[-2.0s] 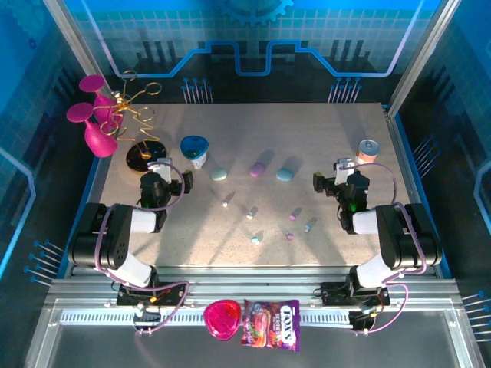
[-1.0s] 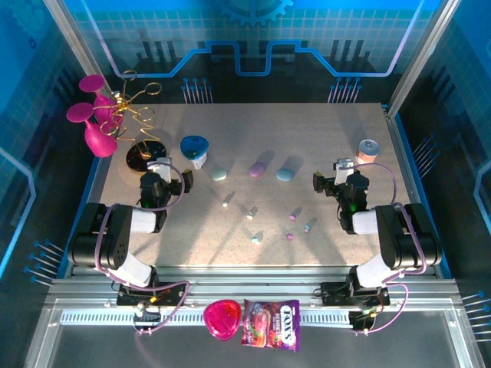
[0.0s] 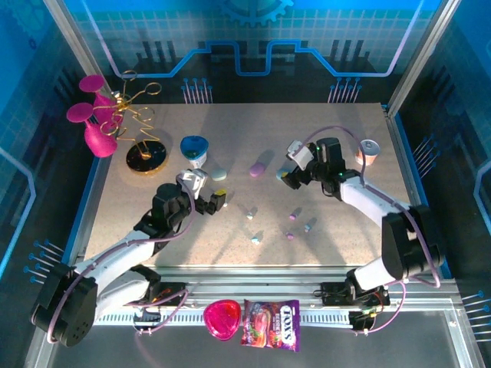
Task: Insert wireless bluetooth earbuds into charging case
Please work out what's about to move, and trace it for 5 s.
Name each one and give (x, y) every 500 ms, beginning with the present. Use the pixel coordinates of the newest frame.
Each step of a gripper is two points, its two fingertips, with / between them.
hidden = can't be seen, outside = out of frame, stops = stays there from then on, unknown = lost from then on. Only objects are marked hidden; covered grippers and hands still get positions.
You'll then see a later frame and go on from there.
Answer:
light blue earbud charging case: (285, 175) (285, 175) (285, 175) (284, 175) (284, 173) (280, 172) (269, 182) (262, 188) (260, 190) (259, 193) (259, 195)
left gripper: (226, 191)/(207, 176) (232, 193)/(214, 178) (232, 193)/(215, 178) (233, 193)/(215, 178) (235, 194)/(218, 177) (243, 198)/(229, 176) (252, 207)/(245, 180) (256, 210)/(252, 184) (257, 209)/(254, 185) stops
right gripper: (282, 175)/(292, 159) (282, 180)/(288, 164) (284, 182)/(288, 168) (284, 182)/(288, 169) (284, 179)/(287, 169) (280, 179)/(284, 167) (270, 191)/(274, 175) (264, 197)/(267, 180) (262, 199)/(266, 182) (261, 201)/(265, 184) (261, 202)/(264, 186)

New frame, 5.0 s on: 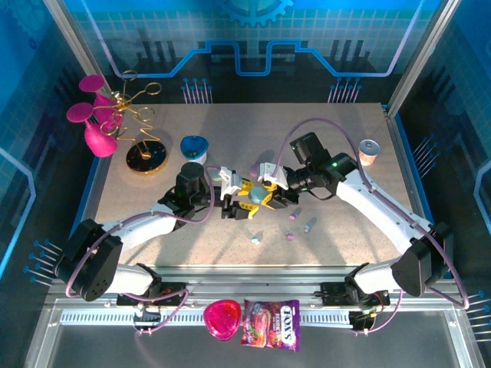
right gripper: (261, 202)/(264, 186) (261, 204)/(265, 185) (262, 205)/(265, 183) (263, 204)/(266, 180) (263, 200)/(267, 175) (264, 197)/(268, 171) (264, 195)/(268, 168) (264, 192)/(269, 167) (265, 188)/(269, 170) (265, 185)/(269, 172) (265, 182)/(268, 174)

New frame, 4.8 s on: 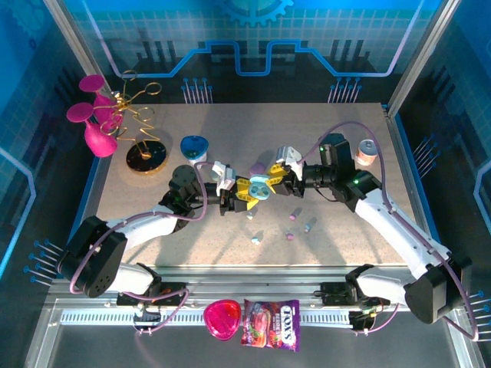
right gripper: (265, 182)/(269, 174) (265, 180)/(267, 175) (264, 178)/(266, 173) (263, 177)/(265, 172) stops

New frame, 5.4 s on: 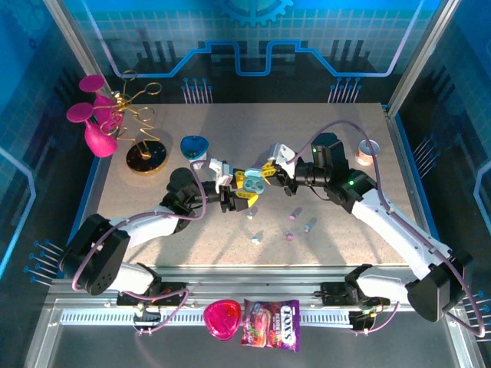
right gripper: (260, 173)/(262, 168) (267, 174)/(274, 162) (274, 174)/(287, 155) (284, 177)/(303, 155) (302, 191)/(326, 180) (298, 211)/(318, 203) (296, 219)/(315, 214) (297, 225)/(313, 221) (299, 229)/(312, 225) (300, 230)/(310, 226) (299, 230)/(309, 227)

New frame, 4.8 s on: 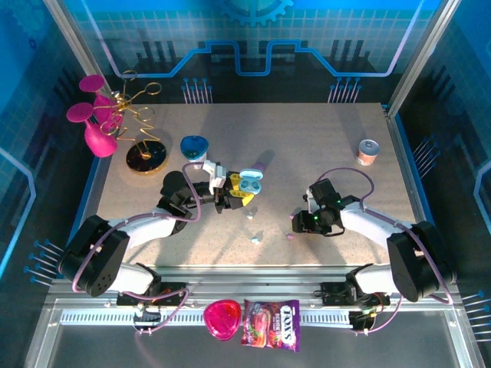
right gripper: (299, 231)/(309, 227) (298, 230)/(308, 226) (298, 231)/(305, 228) (296, 232)/(302, 229) (295, 232)/(302, 229) (294, 232)/(300, 229) (290, 231)/(298, 226) (289, 232)/(296, 227) (291, 227)/(297, 223) (289, 224)/(296, 219) (285, 225)/(294, 220)

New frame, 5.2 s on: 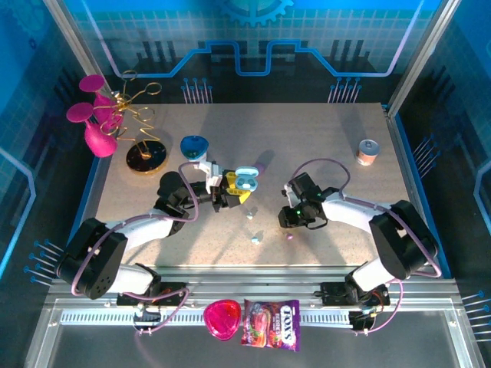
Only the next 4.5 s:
right gripper: (283, 227)/(292, 222) (278, 223)/(288, 219) (279, 228)/(288, 223) (279, 229)/(288, 224) (279, 230)/(288, 225) (280, 229)/(285, 225) (281, 210)/(285, 207) (272, 194)/(276, 191) (256, 185)/(260, 182) (249, 182)/(253, 179)

